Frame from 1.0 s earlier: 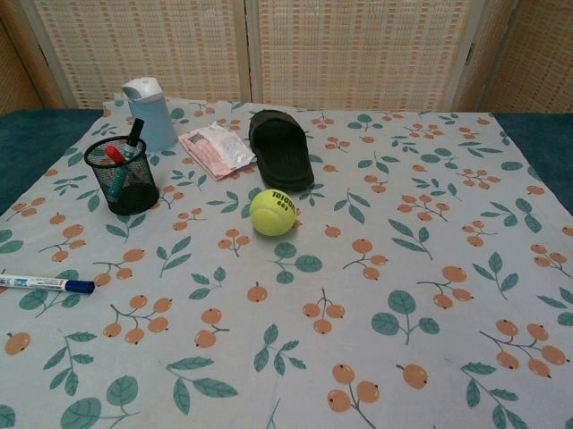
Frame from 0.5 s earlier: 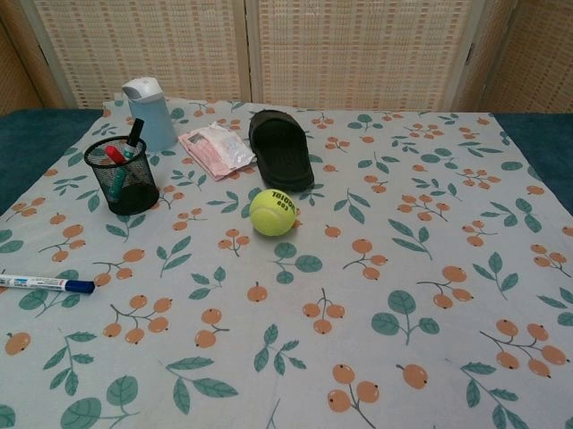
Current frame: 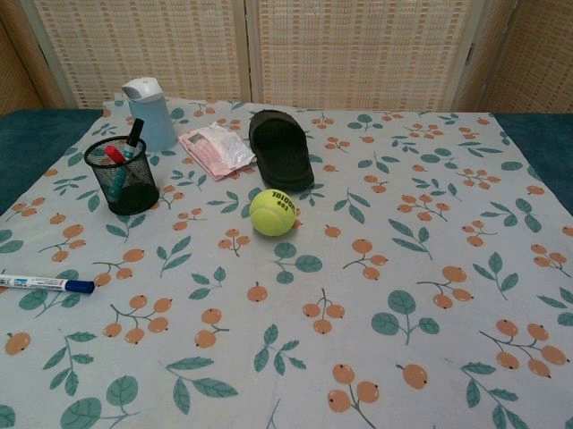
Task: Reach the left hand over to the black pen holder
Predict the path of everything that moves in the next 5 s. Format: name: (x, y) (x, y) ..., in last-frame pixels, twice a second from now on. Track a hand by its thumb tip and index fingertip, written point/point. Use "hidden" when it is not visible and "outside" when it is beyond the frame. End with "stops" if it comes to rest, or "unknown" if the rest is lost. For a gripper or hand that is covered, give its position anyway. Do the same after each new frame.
white marker with blue cap: (46, 283) (46, 283) (46, 283) (46, 283) (44, 285) (39, 295) (29, 280) (4, 122) (42, 37) (89, 52) (105, 83)
five-fingered robot hand: outside outside (39, 271)/(84, 222) (50, 306)/(87, 269) (54, 303)/(70, 279) (52, 300)/(55, 287) (42, 286)/(46, 272) (4, 129)/(9, 114) (41, 19)/(47, 3) (82, 36)/(88, 17) (101, 63)/(108, 48)

